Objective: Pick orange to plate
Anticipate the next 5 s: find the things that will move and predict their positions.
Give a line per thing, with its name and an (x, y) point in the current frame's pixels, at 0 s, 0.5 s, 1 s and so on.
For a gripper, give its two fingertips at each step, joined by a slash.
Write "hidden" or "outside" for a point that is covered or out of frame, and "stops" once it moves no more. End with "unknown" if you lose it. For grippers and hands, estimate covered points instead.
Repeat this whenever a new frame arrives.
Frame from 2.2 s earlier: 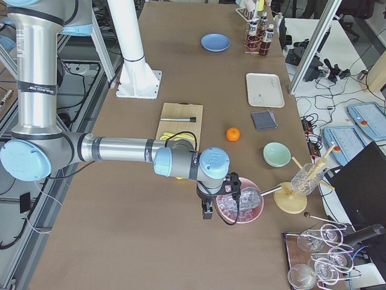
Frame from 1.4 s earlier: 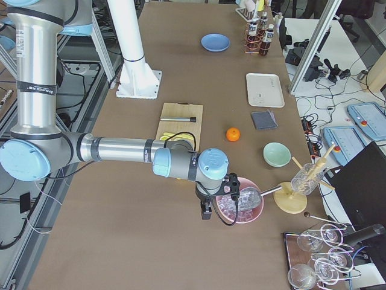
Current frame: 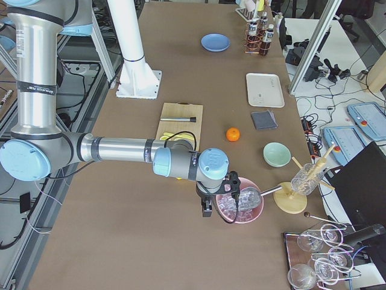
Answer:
blue plate: (215, 42) (215, 42) (215, 42) (215, 42) (215, 42) (216, 41) (216, 39) (219, 42) (225, 53) (223, 70) (220, 83)
robot's left gripper: outside outside (222, 4)/(220, 8) (219, 23)/(218, 26) (218, 33)/(217, 36) (216, 38)/(215, 41) (215, 37)/(215, 37) (222, 28)/(222, 28) (226, 39)/(226, 39) (218, 66)/(219, 66) (217, 75)/(218, 75)
robot's right gripper: (204, 188)/(205, 211) (208, 180)/(212, 201) (217, 161)/(220, 180) (219, 149)/(221, 167) stops

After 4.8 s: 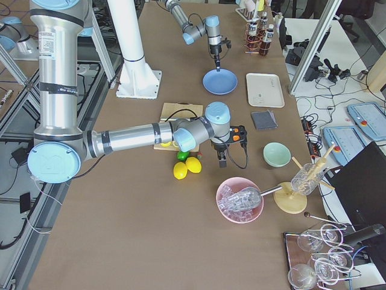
orange: (233, 134) (233, 134) (233, 134) (233, 134) (233, 134) (233, 134) (233, 134) (233, 134) (233, 134) (230, 122) (225, 101)
robot's left gripper: (217, 72)/(217, 73) (216, 76)/(216, 77) (218, 66)/(218, 69) (229, 35)/(228, 38) (232, 5)/(229, 9) outside outside stops
robot's right gripper: (221, 148)/(223, 165) (221, 148)/(223, 165) (224, 144)/(227, 161) (232, 130)/(235, 145) (236, 121)/(238, 134) (235, 123)/(238, 135) (234, 127)/(236, 139) (232, 128)/(234, 140) (231, 129)/(233, 141) (232, 123)/(234, 132) (229, 92)/(228, 100)

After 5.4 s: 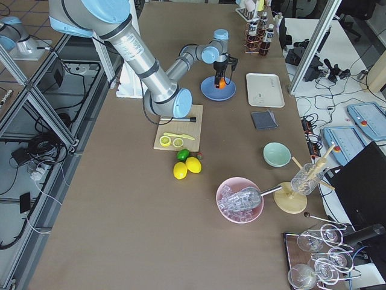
robot's right gripper: (220, 81)/(218, 88) (217, 84)/(215, 91) (218, 82)/(215, 90) (231, 79)/(228, 88) (248, 99)/(249, 111) (242, 150)/(249, 166) (221, 184)/(225, 205) (214, 192)/(217, 214) stops

